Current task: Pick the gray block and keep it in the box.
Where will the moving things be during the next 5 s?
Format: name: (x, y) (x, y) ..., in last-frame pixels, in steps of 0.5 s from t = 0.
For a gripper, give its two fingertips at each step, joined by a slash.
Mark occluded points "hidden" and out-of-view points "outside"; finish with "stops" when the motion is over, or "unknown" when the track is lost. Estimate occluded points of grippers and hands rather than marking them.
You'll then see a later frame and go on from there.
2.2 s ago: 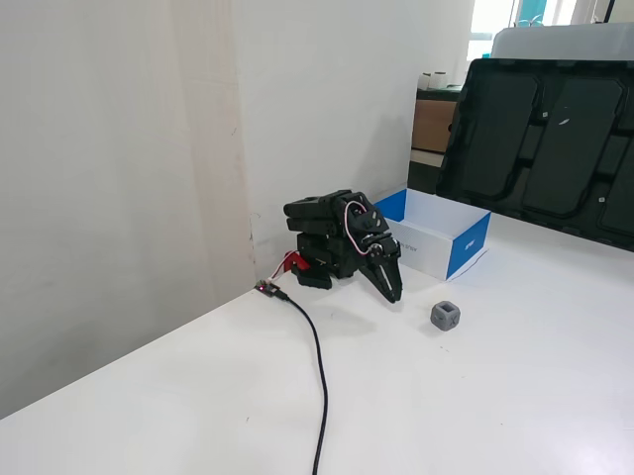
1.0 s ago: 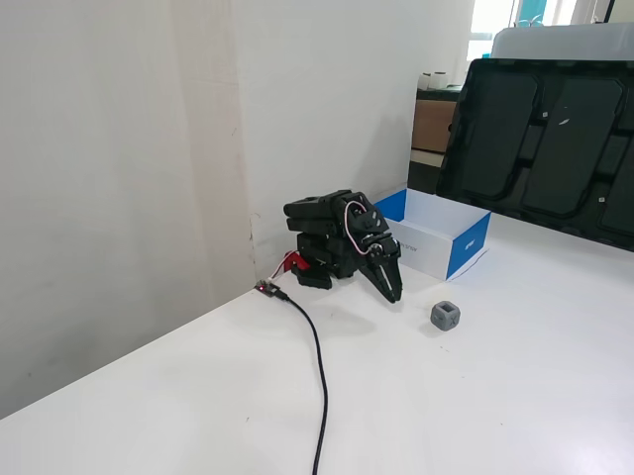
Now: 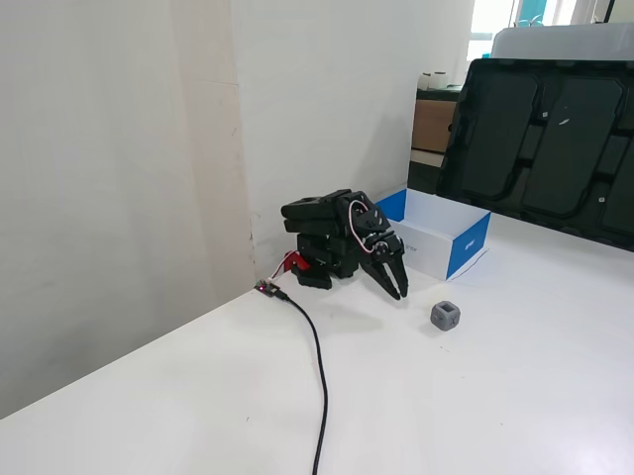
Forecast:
gripper: (402, 299)/(403, 298) (409, 295)/(418, 291) (416, 284)/(427, 279) (417, 284)/(441, 279) (420, 289)/(449, 294) (434, 291)/(464, 301) (434, 304)/(459, 321) (437, 306)/(463, 325) (435, 309)/(457, 327) (438, 316)/(455, 332) (444, 309)/(456, 318)

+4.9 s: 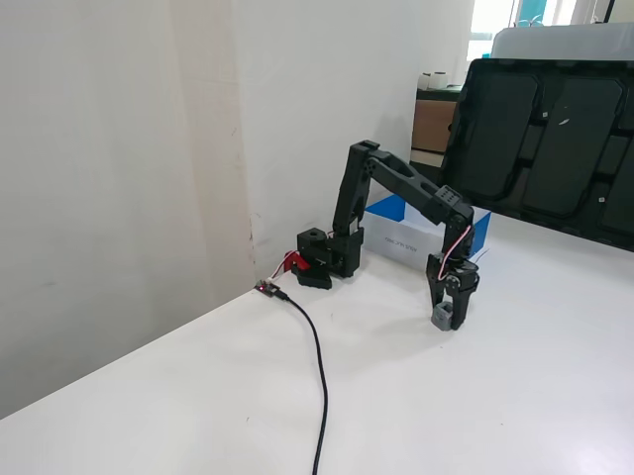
gray block: (445, 316) (455, 274) (468, 217) (462, 223) (456, 230) (452, 234) stops
gripper: (443, 315)/(455, 324) (452, 273)/(465, 278) (458, 225)/(474, 223) (430, 203)/(442, 199) (418, 202)/(437, 192) (422, 206)/(428, 204) (420, 232)/(420, 232) (416, 277)/(416, 277) (409, 286)/(409, 286) (406, 288)/(406, 288) (397, 299)/(397, 299)

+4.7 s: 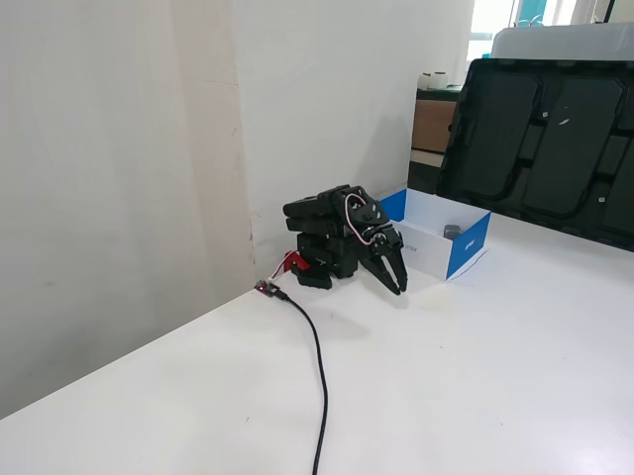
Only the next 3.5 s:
gripper: (402, 292)/(402, 292) (396, 299)/(396, 299) (392, 303)/(392, 303) stops

